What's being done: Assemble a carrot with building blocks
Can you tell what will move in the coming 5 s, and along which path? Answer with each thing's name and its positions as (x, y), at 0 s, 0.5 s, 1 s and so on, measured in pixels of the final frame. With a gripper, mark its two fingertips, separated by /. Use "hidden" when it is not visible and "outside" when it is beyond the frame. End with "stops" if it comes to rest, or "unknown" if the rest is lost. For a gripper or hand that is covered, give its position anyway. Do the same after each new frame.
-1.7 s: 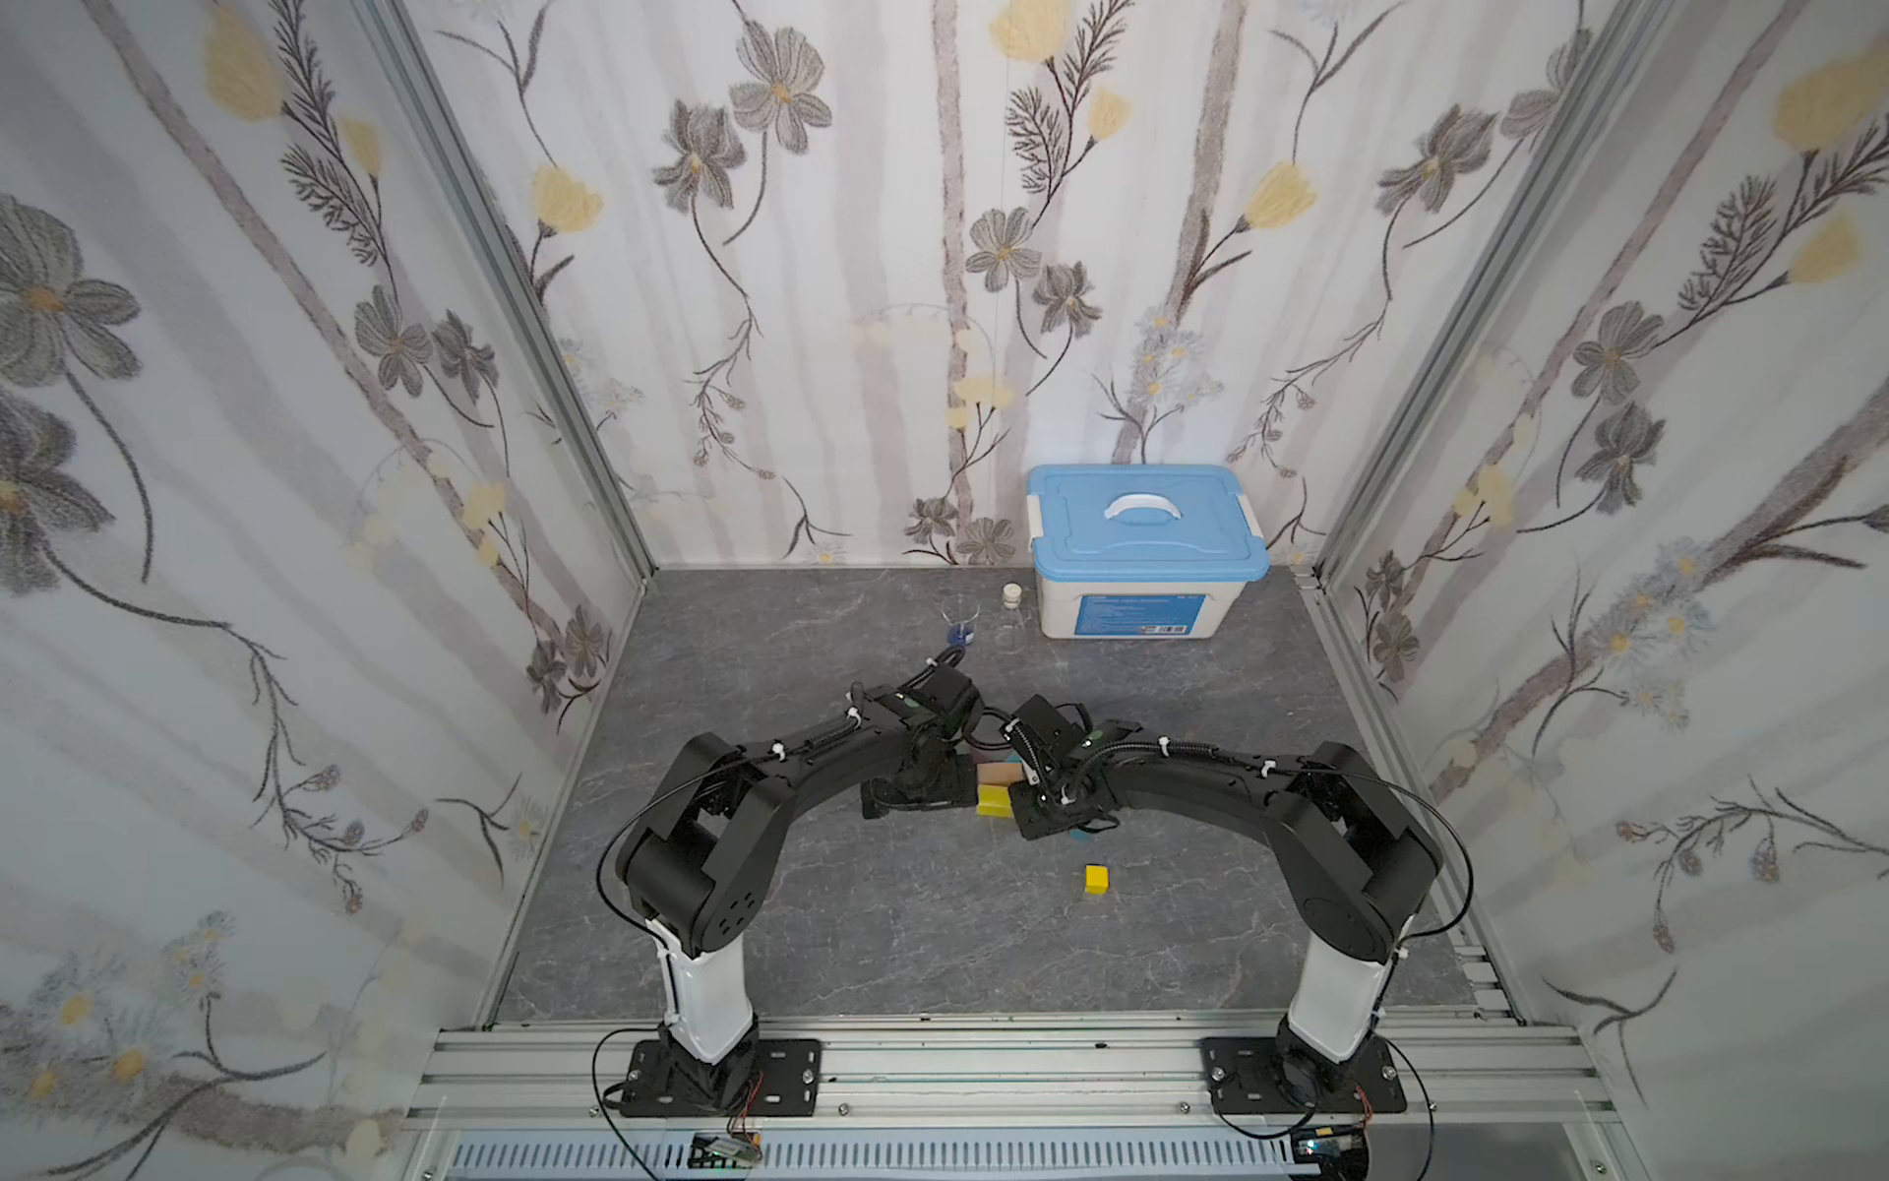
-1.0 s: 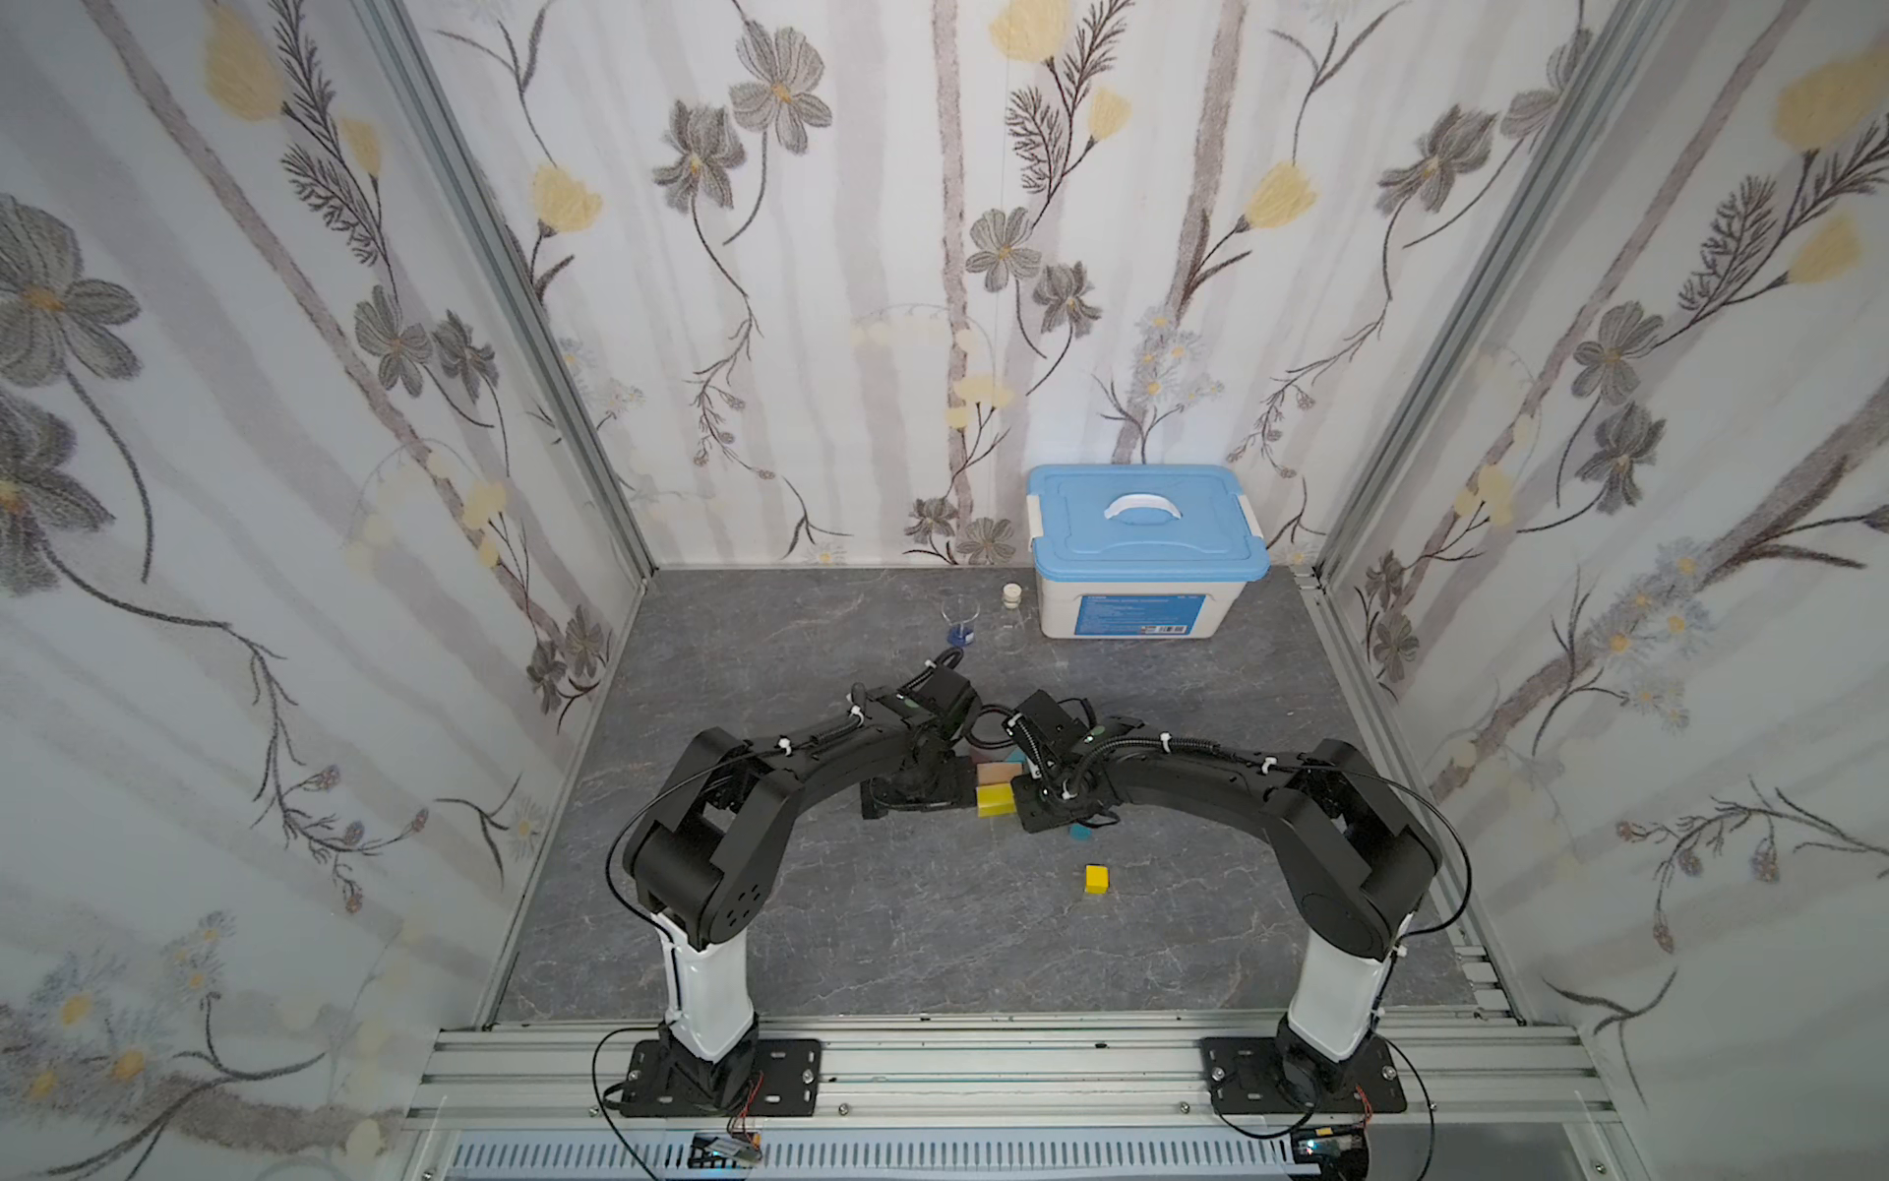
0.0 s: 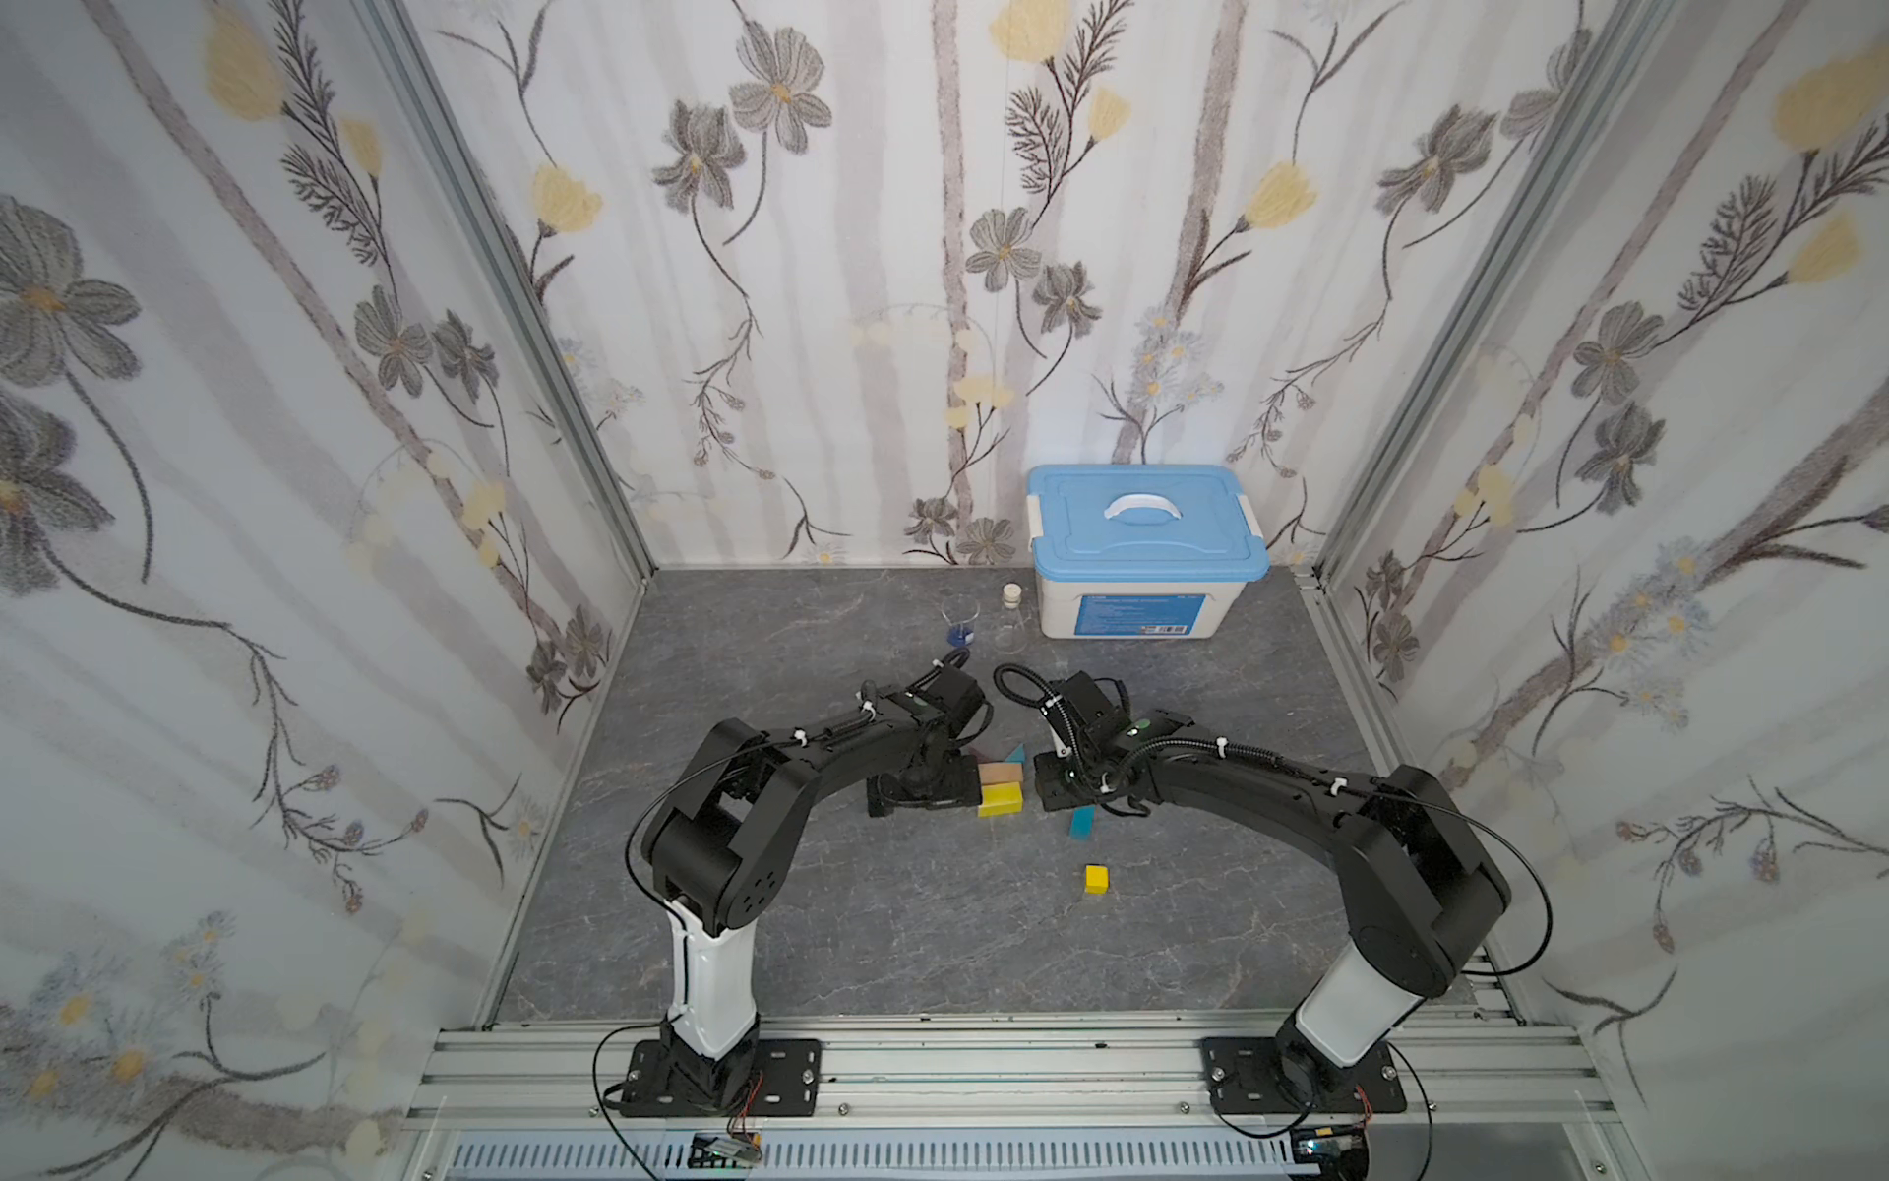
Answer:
teal rectangular block: (1083, 818) (1083, 818) (1083, 818) (1083, 818) (1083, 818) hidden hidden hidden hidden hidden (1006, 836)
left gripper: (977, 800)/(977, 782) (980, 798)/(980, 780) (979, 797)/(979, 779) (978, 797)/(978, 779) (977, 797)/(977, 779) (964, 789)/(962, 772) (952, 781)/(947, 764) (918, 774)/(909, 756) (910, 774)/(901, 757) stops
right gripper: (1045, 806)/(1039, 779) (1045, 806)/(1039, 779) (1044, 804)/(1038, 777) (1043, 800)/(1037, 774) (1042, 797)/(1036, 771) (1042, 813)/(1031, 784) (1042, 829)/(1027, 798) (1027, 862)/(1001, 830) (1013, 868)/(984, 837) (1018, 868)/(990, 836) (1024, 886)/(1001, 853)

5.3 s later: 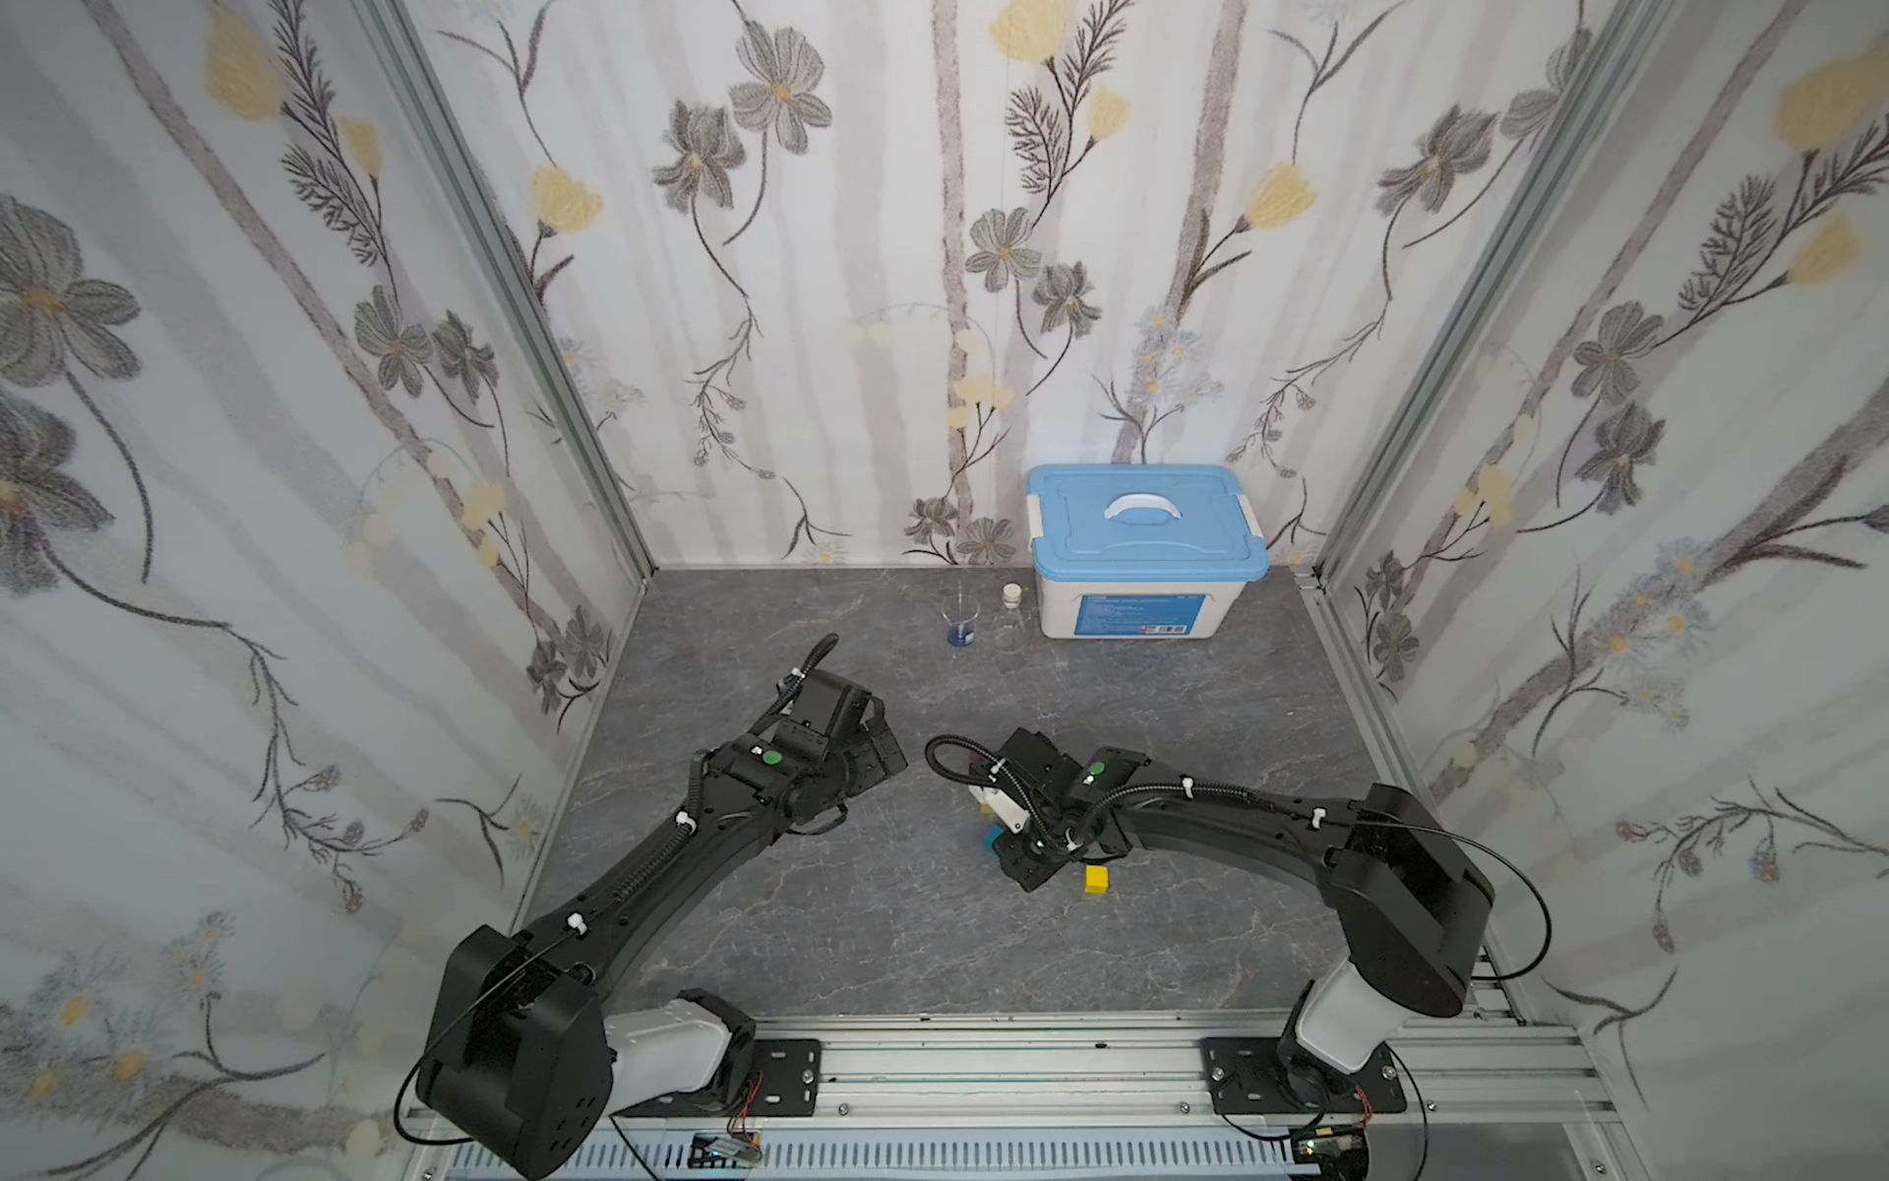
right gripper: (1024, 886)/(1001, 853) (1018, 886)/(996, 855) (1003, 884)/(982, 854) (995, 883)/(974, 853) (999, 876)/(978, 847) (1003, 865)/(983, 835) (1025, 850)/(1004, 818) (1049, 836)/(1031, 805) stops

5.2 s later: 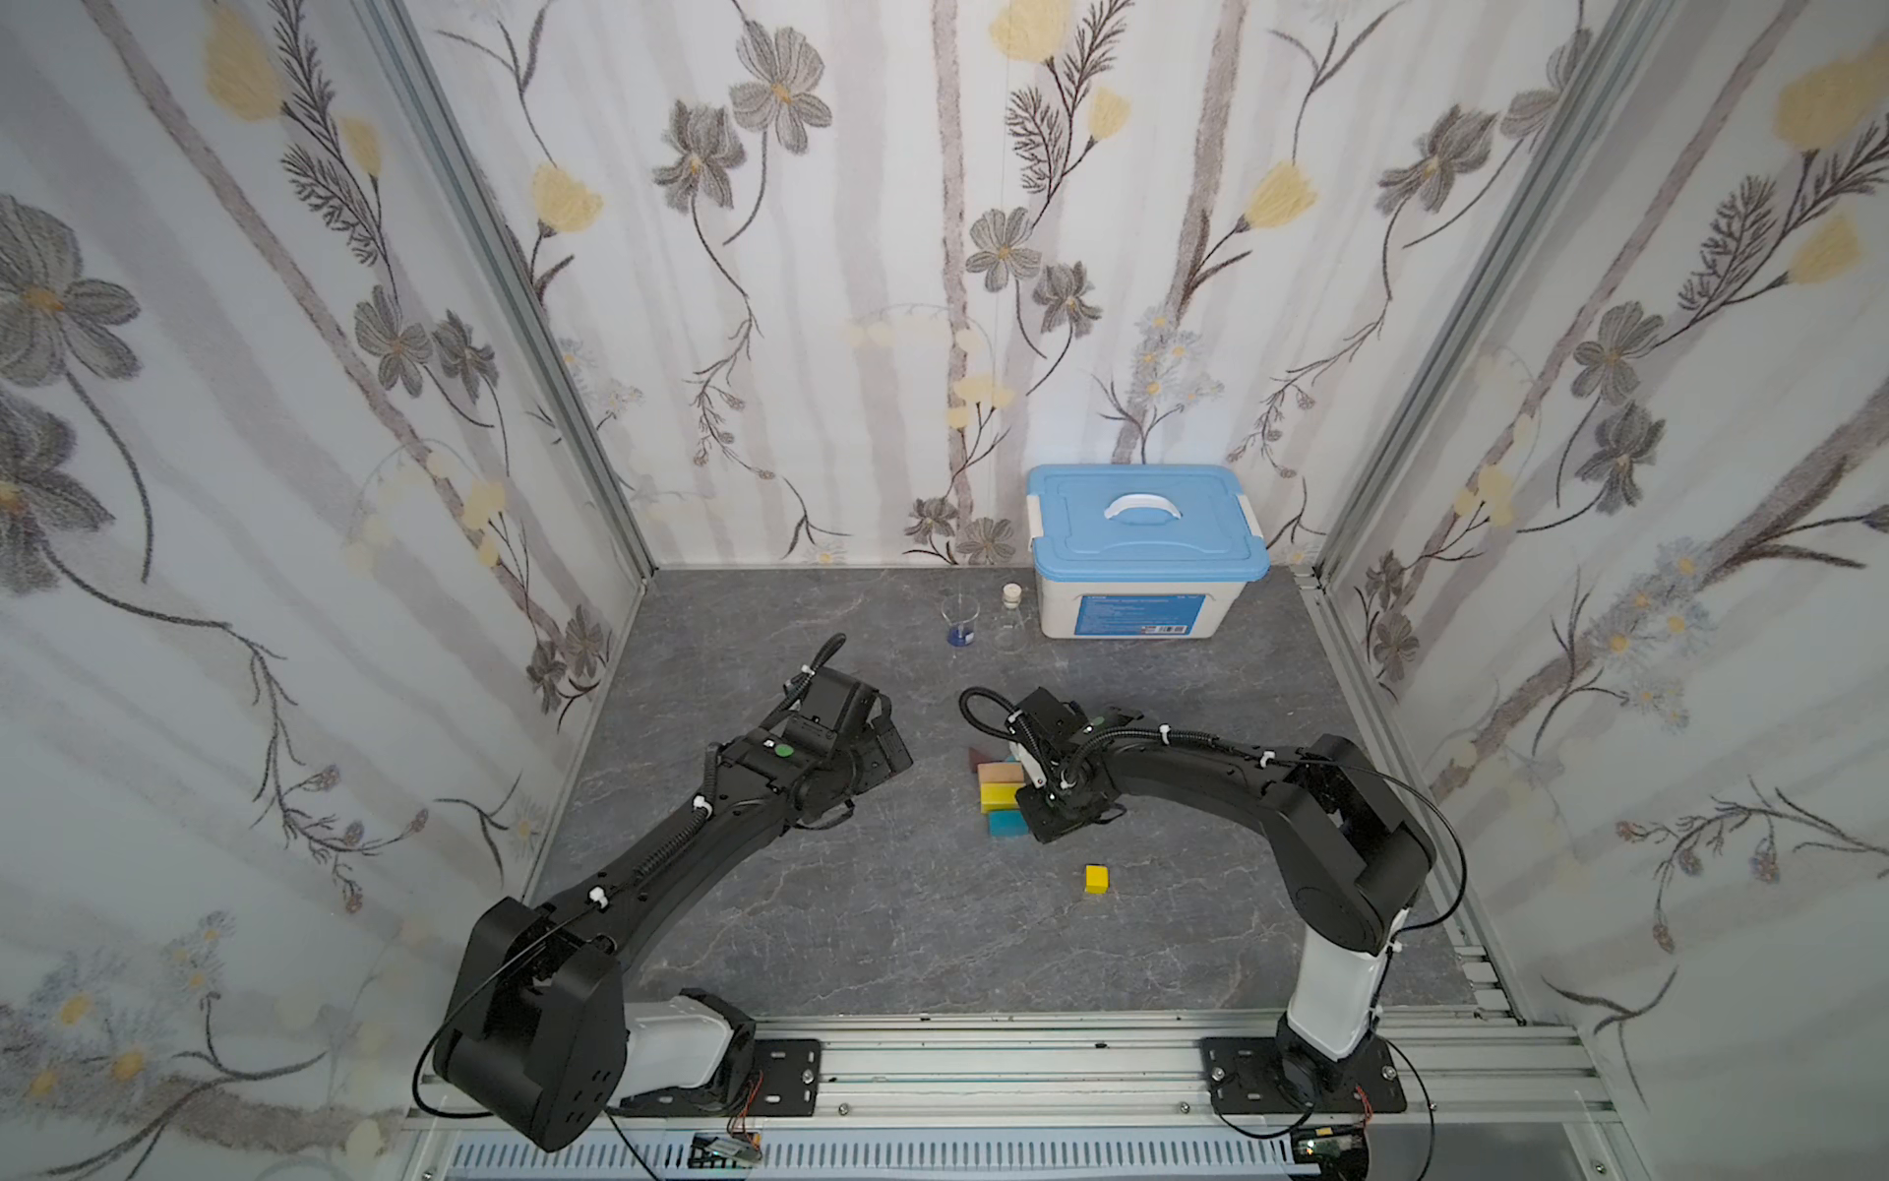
left gripper: (912, 765)/(903, 747) (904, 742)/(895, 724) (897, 723)/(888, 706) (897, 741)/(888, 723) stops
right gripper: (1042, 836)/(1027, 809) (1043, 830)/(1026, 797) (1036, 841)/(1012, 794) (1015, 886)/(989, 844) (968, 912)/(939, 877) stops

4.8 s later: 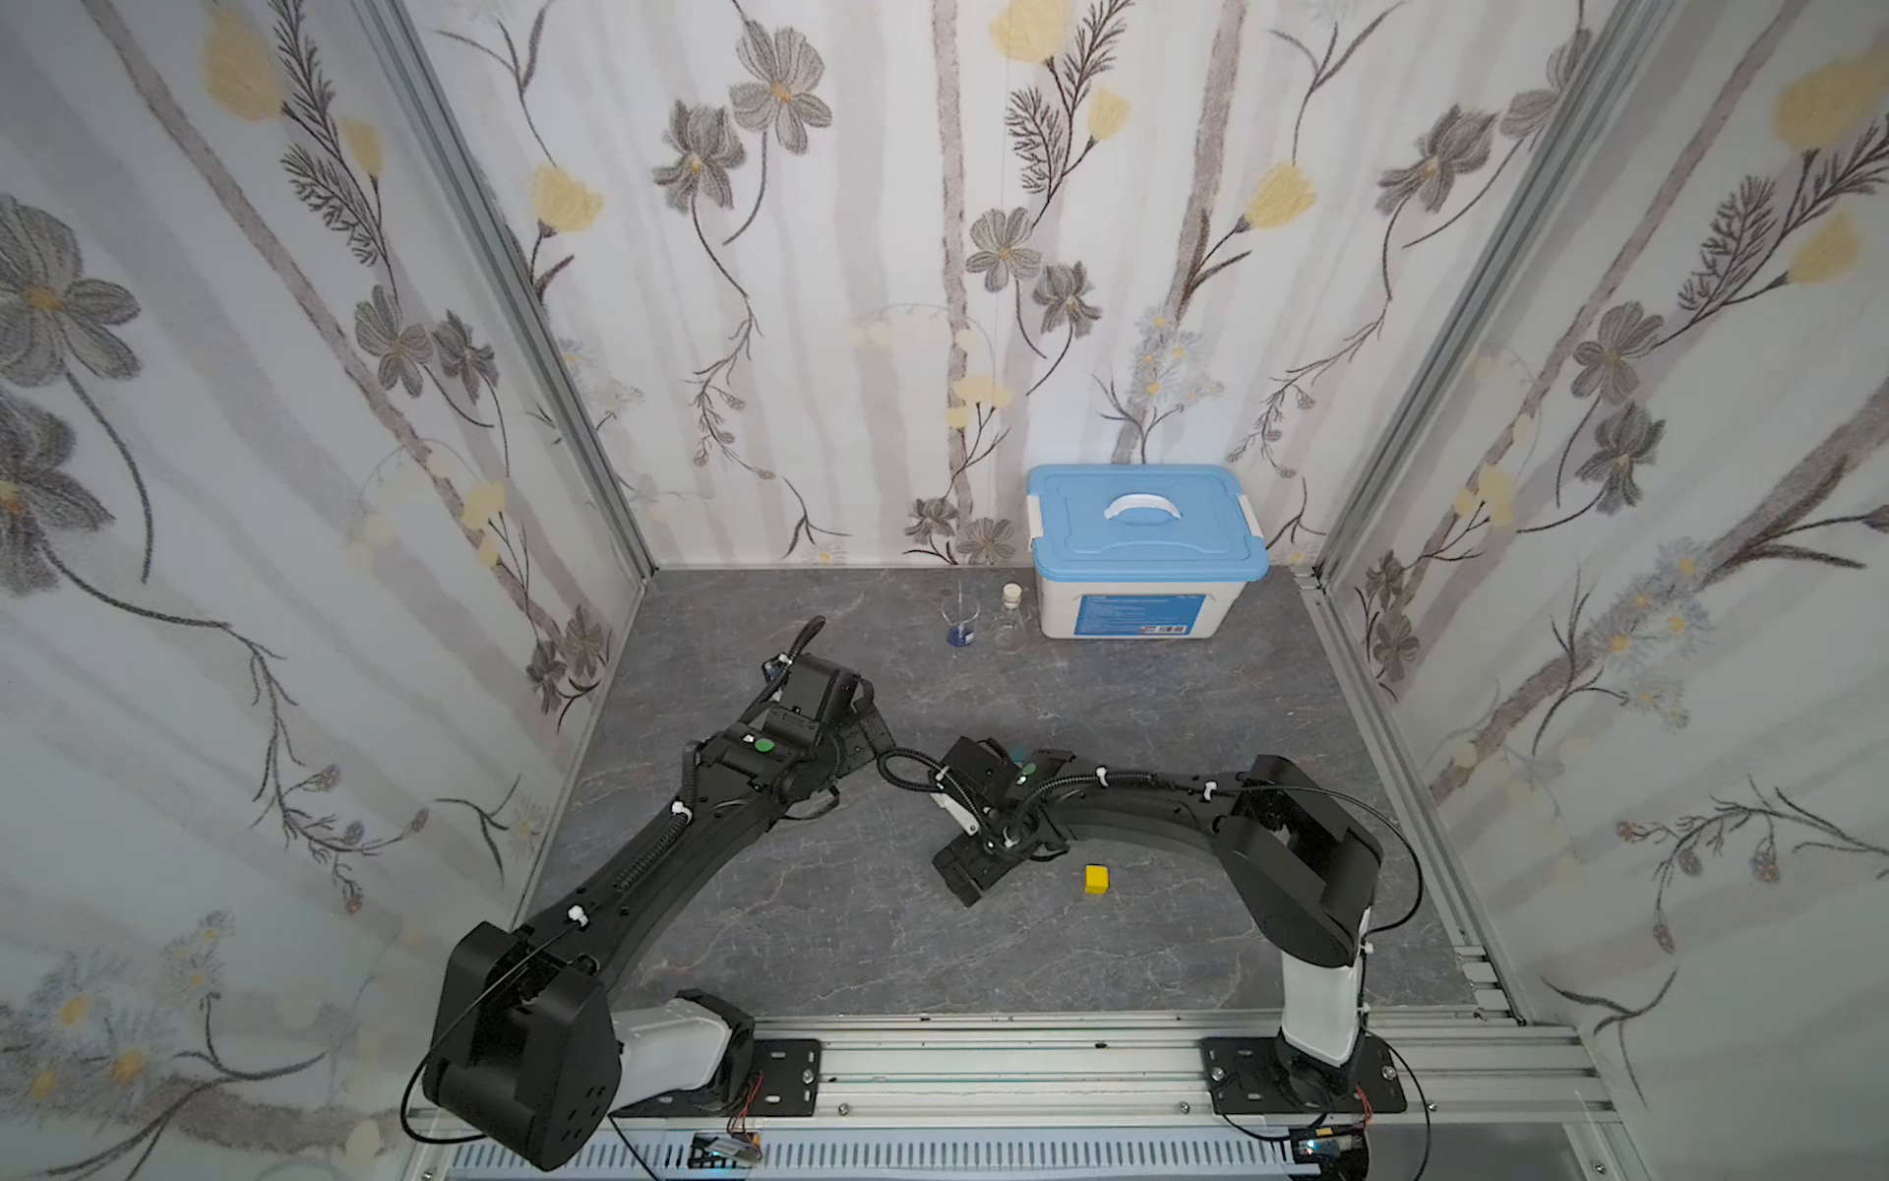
right gripper: (968, 898)/(941, 865) (977, 903)/(948, 868) (1008, 877)/(984, 840) (1039, 850)/(1020, 812) (1051, 839)/(1035, 802) (1045, 835)/(1031, 801) (1040, 833)/(1028, 800) (1037, 833)/(1025, 800) (1043, 838)/(1029, 803) (1059, 851)/(1043, 809) (1076, 881)/(1058, 839)

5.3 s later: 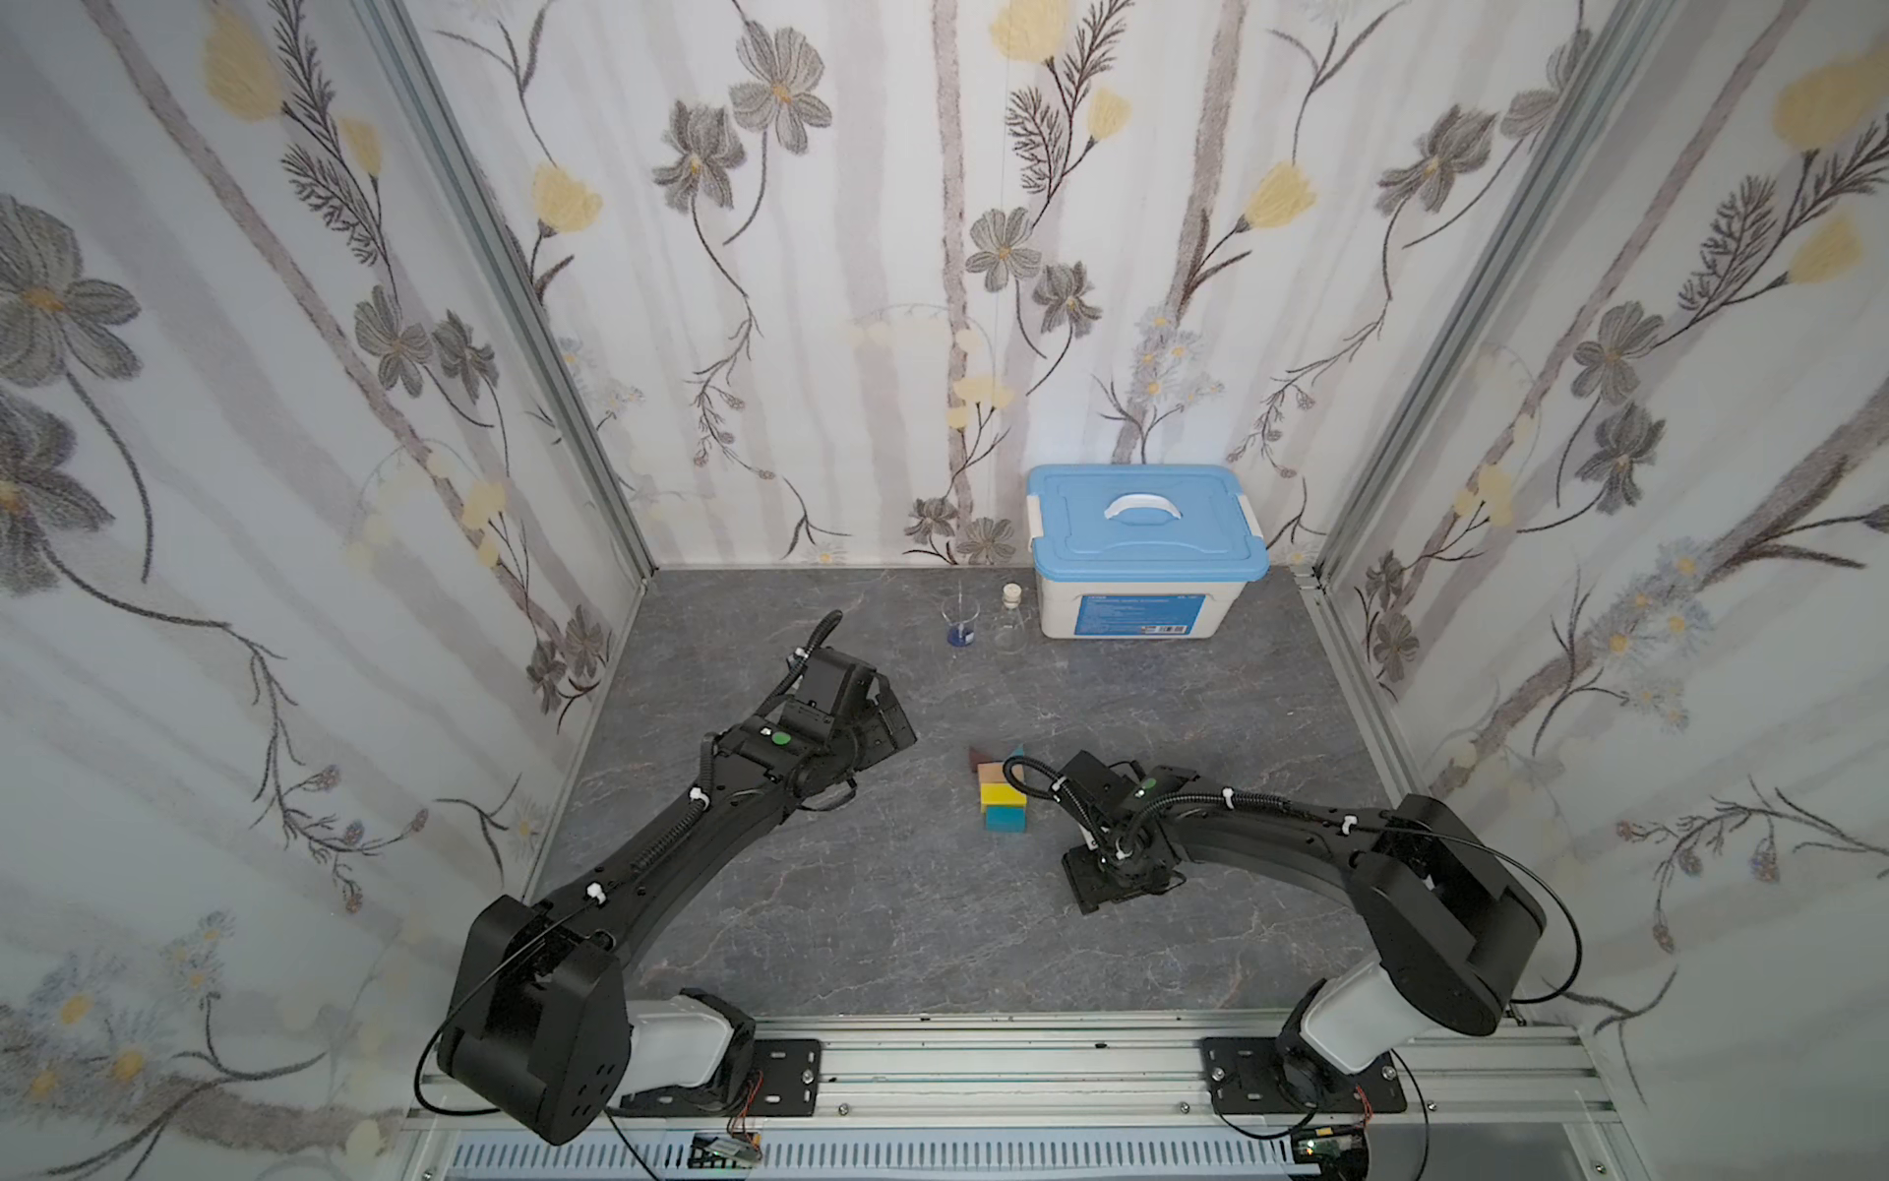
left gripper: (915, 741)/(906, 723) (915, 741)/(906, 723) (903, 753)/(894, 736) (887, 772)/(878, 755) (889, 787)/(882, 769) (901, 800)/(895, 780) (988, 869)/(990, 834) (1009, 887)/(1016, 844) (1016, 883)/(1023, 843) (1014, 875)/(1020, 843) (1009, 869)/(1015, 842)
right gripper: (1086, 906)/(1068, 865) (1076, 899)/(1058, 860) (1037, 888)/(1019, 854) (1008, 878)/(991, 846) (1018, 861)/(1001, 826) (1043, 835)/(1025, 795) (1059, 824)/(1044, 780) (1062, 835)/(1047, 789) (1074, 840)/(1059, 793) stops

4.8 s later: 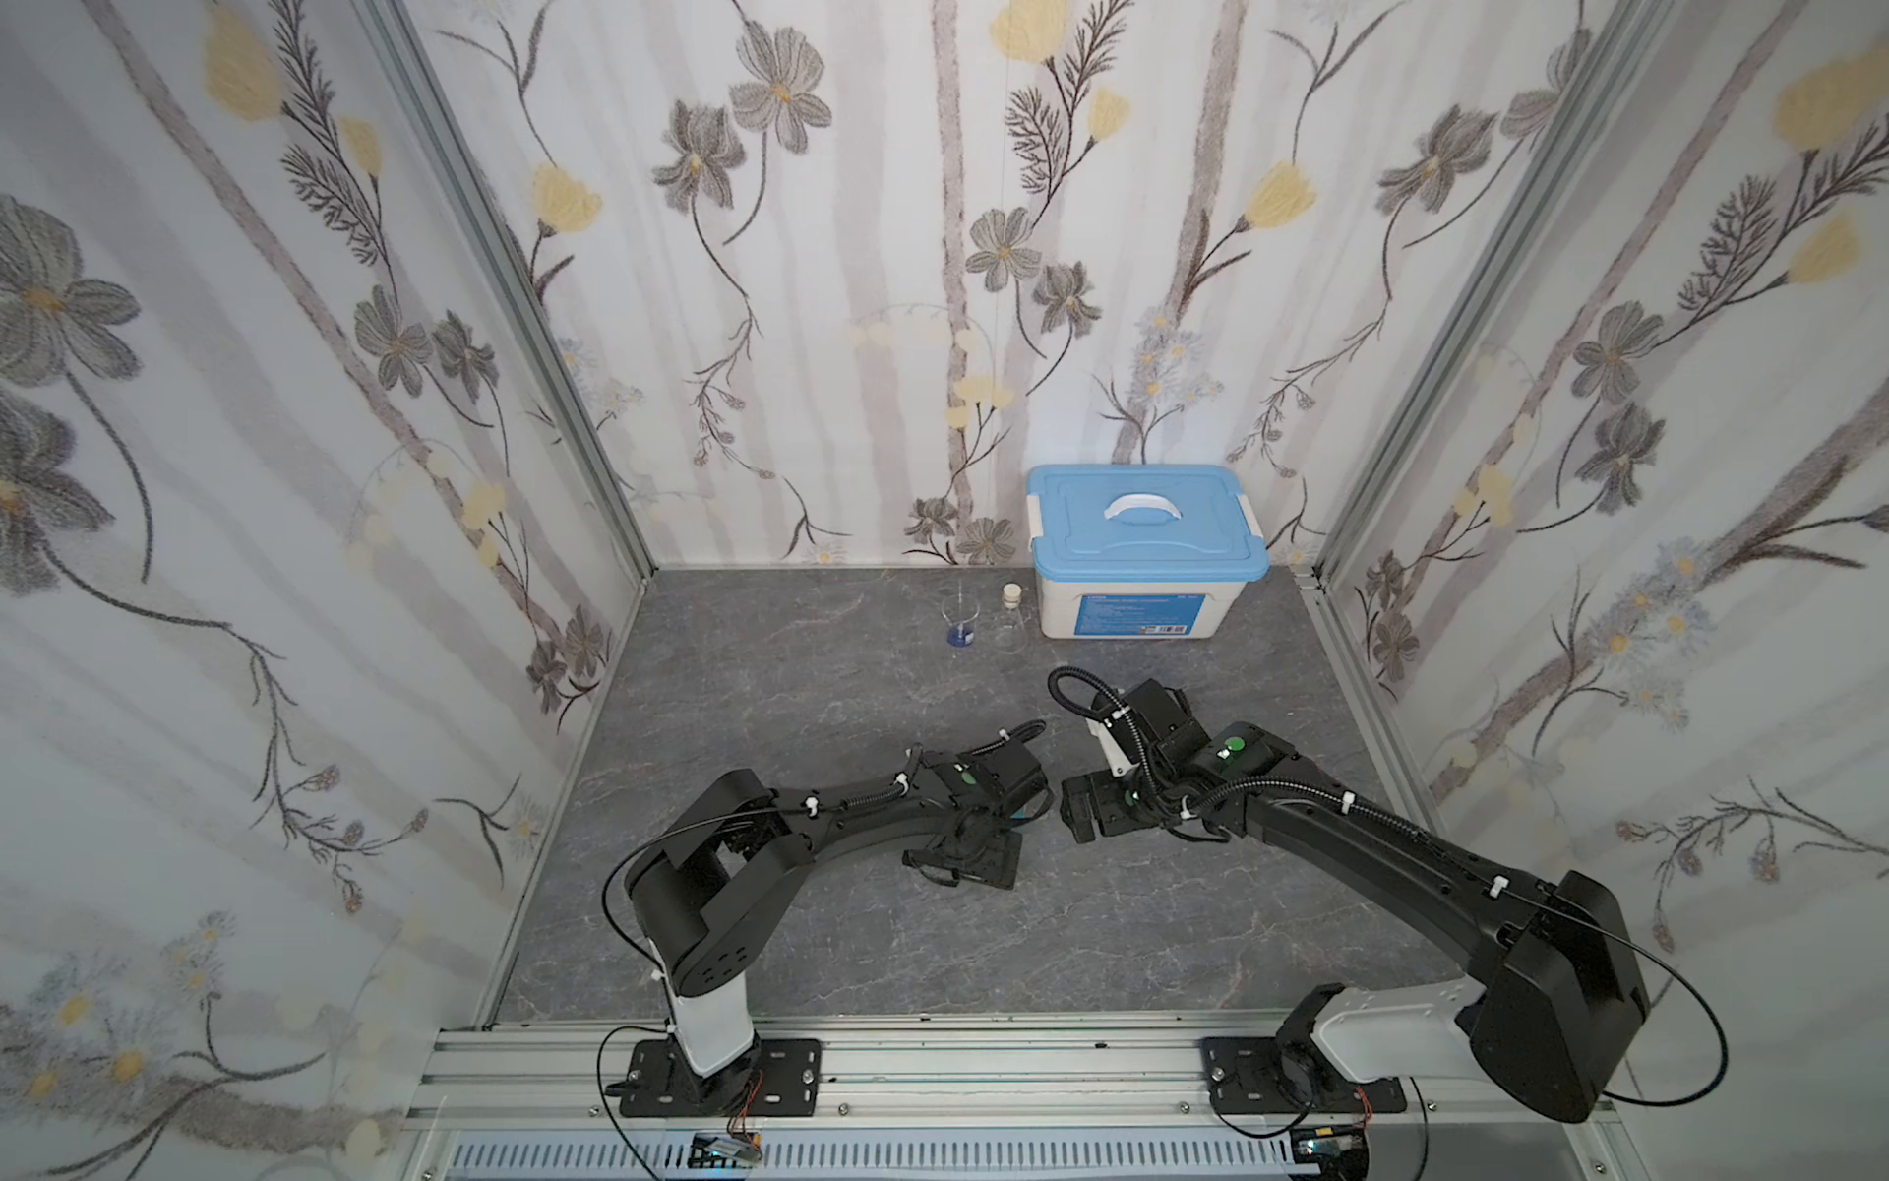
left gripper: (1009, 871)/(1015, 844) (1009, 865)/(1015, 839) (1008, 861)/(1014, 834) (1006, 858)/(1012, 833) (1006, 856)/(1012, 830) (1006, 854)/(1012, 830) (1006, 853)/(1012, 828) (1006, 853)/(1012, 827) (1006, 857)/(1014, 825) (967, 811)/(969, 774) (924, 769)/(917, 730)
right gripper: (1077, 841)/(1063, 794) (1077, 841)/(1063, 794) (1077, 841)/(1063, 794) (1076, 841)/(1063, 794) (1074, 841)/(1060, 794) (1073, 841)/(1060, 794) (1071, 841)/(1060, 794) (1071, 841)/(1058, 794) (1068, 838)/(1055, 791) (1067, 816)/(1055, 771) (1074, 792)/(1064, 748)

